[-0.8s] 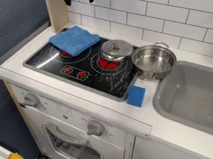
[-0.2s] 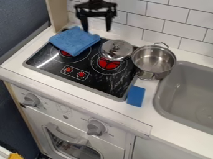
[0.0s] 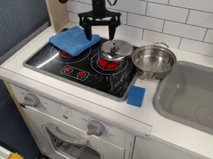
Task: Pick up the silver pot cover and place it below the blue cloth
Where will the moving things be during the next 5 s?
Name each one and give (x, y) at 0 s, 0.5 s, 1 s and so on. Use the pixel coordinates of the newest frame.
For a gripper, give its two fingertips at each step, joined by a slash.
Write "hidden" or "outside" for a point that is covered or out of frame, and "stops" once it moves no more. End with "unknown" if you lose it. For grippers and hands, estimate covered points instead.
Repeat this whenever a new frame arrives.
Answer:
silver pot lid: (116, 50) (117, 50) (117, 50) (117, 50) (104, 47) (88, 43) (72, 39) (57, 51) (43, 63) stops
black robot gripper: (89, 40)/(111, 40) (96, 44)/(118, 45) (102, 47)/(124, 49) (107, 50)/(125, 51) (97, 46)/(110, 47) (82, 42)/(92, 42) (67, 38)/(75, 37) (53, 50)/(61, 48) (39, 61)/(48, 60) (33, 61)/(50, 58) (25, 56)/(49, 51)

